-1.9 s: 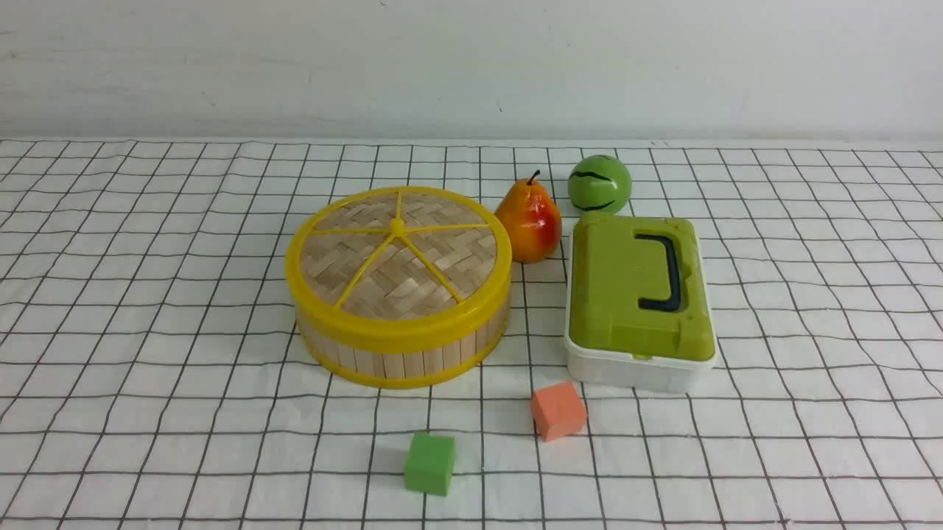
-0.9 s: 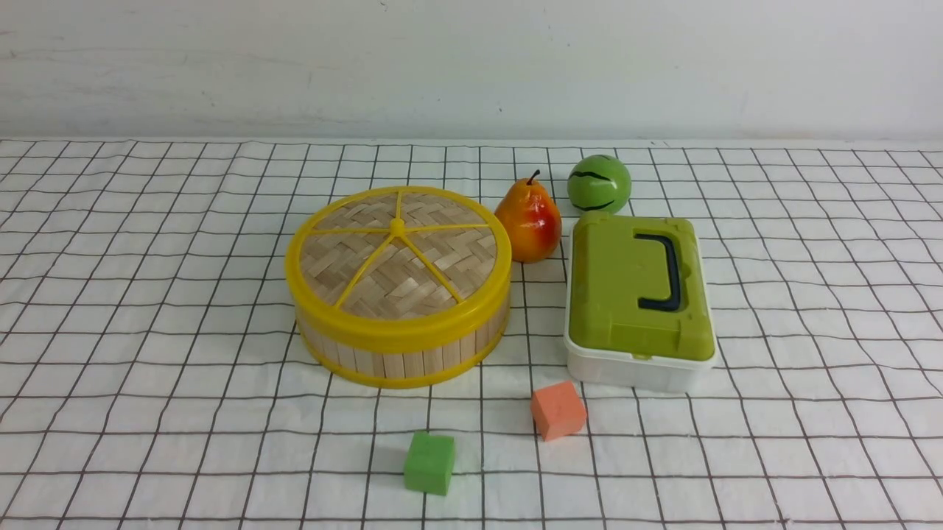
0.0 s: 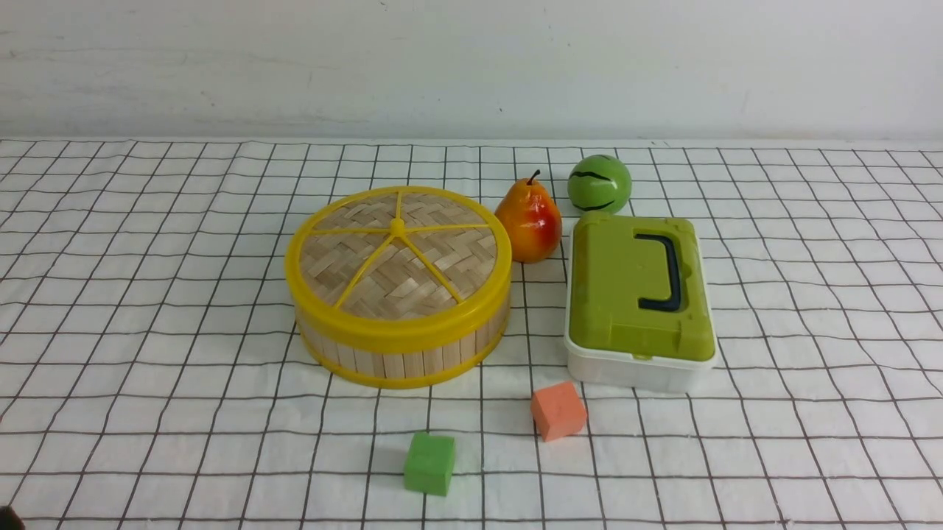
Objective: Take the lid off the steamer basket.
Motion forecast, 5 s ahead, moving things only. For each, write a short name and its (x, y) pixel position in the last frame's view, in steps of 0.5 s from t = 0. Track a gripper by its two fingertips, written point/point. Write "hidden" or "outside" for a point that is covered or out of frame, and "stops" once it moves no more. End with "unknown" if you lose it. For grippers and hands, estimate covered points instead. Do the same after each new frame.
yellow-rimmed woven bamboo steamer lid: (399, 264) (399, 264) (399, 264) (399, 264) (399, 264) (399, 264) (399, 264) (399, 264) (379, 162) (88, 184) (156, 274)
robot's left gripper: outside outside outside (48, 341)/(63, 336) (304, 292)/(317, 290) (389, 209)/(400, 209) (372, 199)/(407, 204) (391, 226)/(412, 231) (362, 103)/(374, 106) (68, 148)/(84, 148) (168, 271)/(182, 270)

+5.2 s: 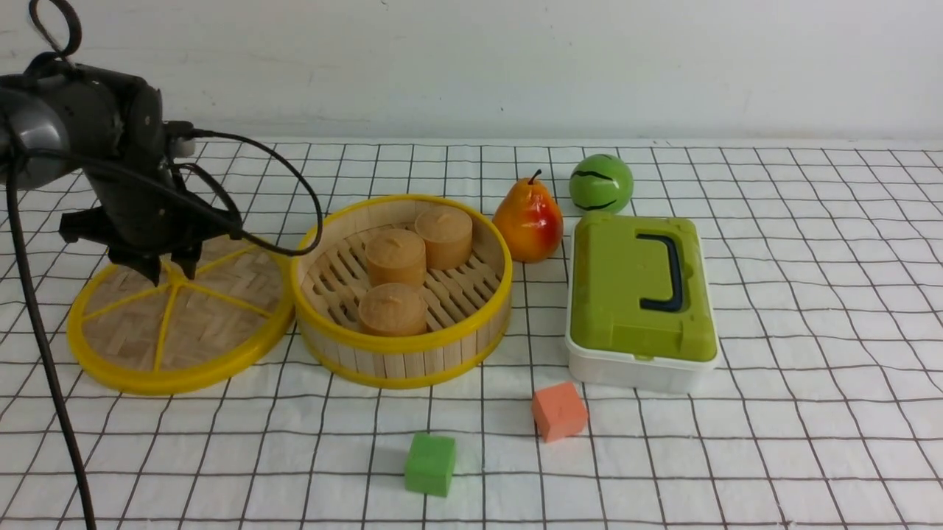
robot's left gripper: (160, 271)/(192, 271) outside outside outside outside outside stops

